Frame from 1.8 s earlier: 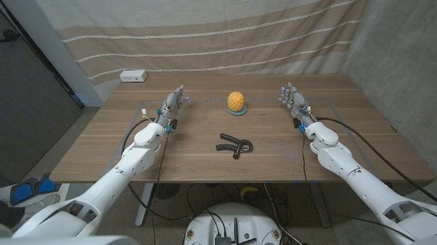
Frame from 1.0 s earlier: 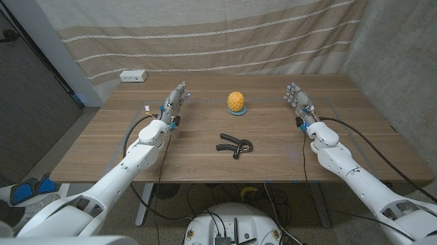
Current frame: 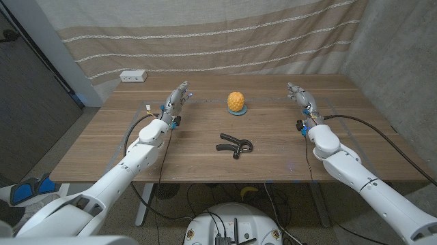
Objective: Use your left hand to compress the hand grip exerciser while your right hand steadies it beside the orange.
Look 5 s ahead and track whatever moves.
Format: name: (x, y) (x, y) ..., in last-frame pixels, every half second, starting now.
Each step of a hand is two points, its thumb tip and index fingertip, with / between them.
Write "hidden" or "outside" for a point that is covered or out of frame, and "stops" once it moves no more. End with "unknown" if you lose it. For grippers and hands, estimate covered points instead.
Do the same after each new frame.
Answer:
right robot hand: (291, 91)/(289, 84) (289, 93)/(285, 84) (287, 94)/(283, 87) (285, 95)/(282, 89) (283, 96)/(281, 91) (279, 97)/(280, 91) (275, 98)/(279, 92) (272, 101)/(277, 93) (268, 103)/(274, 95) (264, 108)/(270, 97) (262, 111)/(266, 100)

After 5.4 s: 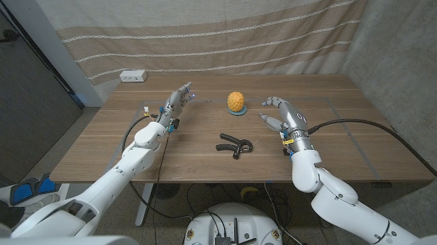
right robot hand: (259, 114)/(263, 103) (255, 118)/(259, 109) (250, 122)/(254, 112) (247, 125)/(251, 115) (245, 128)/(249, 118) (244, 131)/(247, 122) (244, 134)/(247, 125) (245, 137)/(247, 127) (245, 138)/(247, 129) (245, 140)/(247, 131) (244, 142)/(247, 133)

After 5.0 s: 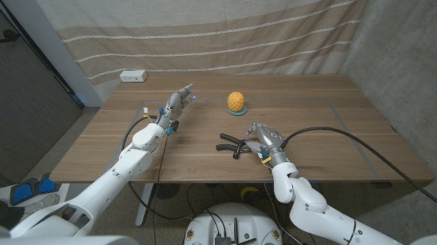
black hand grip exerciser: (236, 146) (236, 146) (236, 146) (237, 144) (240, 141) (243, 139) (245, 139) (247, 139) (249, 137) (251, 133) (253, 127)
right robot hand: (244, 142)/(247, 133) (246, 144)/(248, 135) (247, 144)/(249, 139) (248, 142)/(249, 137) (250, 140)/(252, 136) (253, 138)/(255, 134) (255, 138)/(257, 134) (257, 138)/(259, 133) (259, 135)/(262, 130) (260, 129)/(263, 123) (261, 123)/(264, 117)

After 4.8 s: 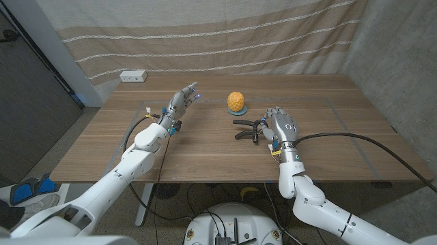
black hand grip exerciser: (252, 130) (254, 124) (256, 117) (257, 112) (257, 107) (257, 102) (255, 99) (252, 95) (249, 91) (245, 89) (241, 87)
left robot hand: (194, 89)/(196, 83) (197, 88)/(198, 83) (201, 88)/(200, 82) (207, 89)/(203, 79) (212, 89)/(207, 77) (217, 90)/(212, 73) (221, 92)/(216, 71) (225, 94)/(220, 69) (227, 97)/(223, 67) (230, 98)/(226, 67) (233, 99)/(230, 66)
right robot hand: (261, 126)/(264, 120) (262, 119)/(265, 113) (263, 112)/(266, 107) (264, 107)/(266, 102) (265, 101)/(267, 96) (265, 97)/(267, 91) (263, 93)/(265, 88) (260, 88)/(262, 82) (257, 84)/(259, 78) (253, 82)/(255, 76) (249, 80)/(251, 74)

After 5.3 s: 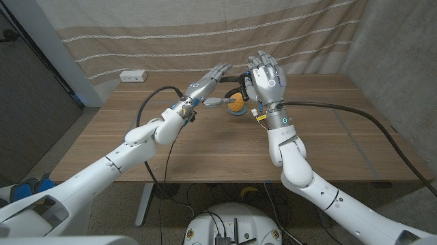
black hand grip exerciser: (238, 86) (233, 84) (229, 84) (227, 84) (227, 84) (227, 84) (227, 83) (227, 82) (227, 81) (226, 79) (224, 78)
left robot hand: (235, 100)/(231, 65) (236, 100)/(233, 65) (233, 97)/(231, 63) (229, 94)/(230, 66) (228, 93)/(230, 69) (228, 93)/(231, 69) (228, 93)/(231, 70) (228, 92)/(229, 70) (229, 92)/(228, 70) stops
right robot hand: (247, 78)/(248, 72) (242, 76)/(244, 70) (237, 76)/(239, 70) (234, 76)/(236, 69) (233, 76)/(234, 68) (233, 75)/(234, 68) (234, 75)/(235, 66) (232, 76)/(237, 62) (230, 78)/(241, 58) (235, 72)/(247, 57) (240, 66)/(253, 56)

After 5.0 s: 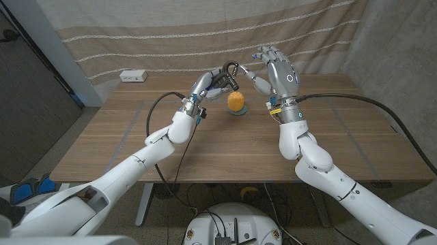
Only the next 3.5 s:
black hand grip exerciser: (224, 78) (223, 77) (223, 76) (222, 76) (221, 76) (219, 75) (214, 74) (207, 75)
left robot hand: (230, 89)/(224, 69) (232, 88)/(223, 69) (232, 86)/(223, 69) (232, 85)/(222, 70) (229, 84)/(221, 71) (228, 82)/(219, 73) (223, 79)/(214, 73) (216, 78)/(208, 73)
right robot hand: (240, 66)/(253, 56) (243, 65)/(254, 56) (245, 63)/(255, 57) (250, 62)/(259, 57) (260, 61)/(267, 59) (269, 61)/(274, 61) (275, 62)/(275, 65) (279, 64)/(276, 69)

